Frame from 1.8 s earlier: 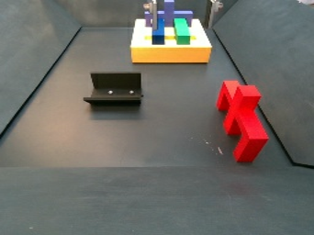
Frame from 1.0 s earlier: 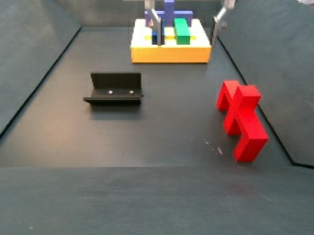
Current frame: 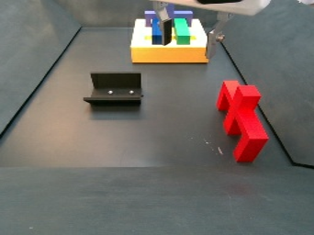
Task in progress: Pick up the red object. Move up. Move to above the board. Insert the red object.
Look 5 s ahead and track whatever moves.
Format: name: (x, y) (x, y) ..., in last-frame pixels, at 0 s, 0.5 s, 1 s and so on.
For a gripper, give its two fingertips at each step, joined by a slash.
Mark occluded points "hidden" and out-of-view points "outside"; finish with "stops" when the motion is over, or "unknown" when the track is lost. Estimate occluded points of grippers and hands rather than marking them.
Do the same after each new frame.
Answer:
red three-pronged block: (241, 119) (241, 119) (241, 119) (241, 119) (241, 119) (241, 119) (242, 118) (242, 117) (243, 112) (245, 106) (246, 102)
gripper: (167, 43)/(206, 55) (176, 44)/(206, 61) (197, 52)/(216, 73) (220, 65)/(236, 91) (234, 78)/(250, 106) (237, 87)/(252, 114) (237, 90)/(247, 108) (237, 91)/(245, 103) (239, 88)/(246, 100) (241, 86)/(249, 99) (250, 63)/(259, 74)

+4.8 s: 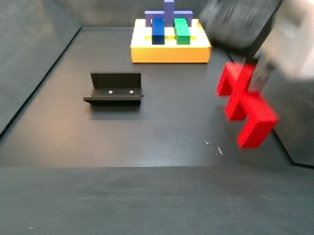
red three-pronged block: (246, 102) hidden hidden hidden hidden hidden hidden hidden hidden (169, 3) (170, 9)
gripper: (245, 73)/(254, 86) (271, 13)/(285, 22) outside outside outside outside outside outside outside outside outside

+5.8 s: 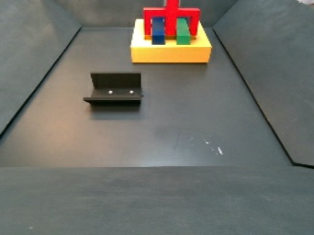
gripper: (164, 4)/(177, 4) (165, 6)/(178, 6) (165, 9)/(178, 9) stops

